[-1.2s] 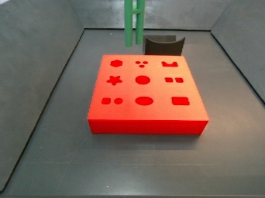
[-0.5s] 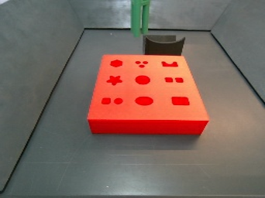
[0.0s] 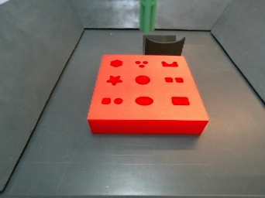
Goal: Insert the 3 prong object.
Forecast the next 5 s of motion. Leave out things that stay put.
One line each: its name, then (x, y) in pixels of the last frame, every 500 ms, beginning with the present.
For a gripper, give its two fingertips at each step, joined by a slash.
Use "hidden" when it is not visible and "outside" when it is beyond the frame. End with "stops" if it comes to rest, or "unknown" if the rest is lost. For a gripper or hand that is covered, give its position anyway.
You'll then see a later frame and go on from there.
green three-prong peg: (148, 2) (150, 10) (151, 18) (152, 25) (151, 27) (149, 30) (147, 31) (143, 31) (146, 34) (145, 40) (145, 47)
gripper: outside outside outside (160, 8)/(147, 11) (156, 11)/(141, 13) (157, 16)/(144, 18) (157, 17)/(143, 19) (152, 16)/(138, 18) (155, 20)/(141, 22) (153, 25)/(140, 27) (152, 38)/(139, 41)

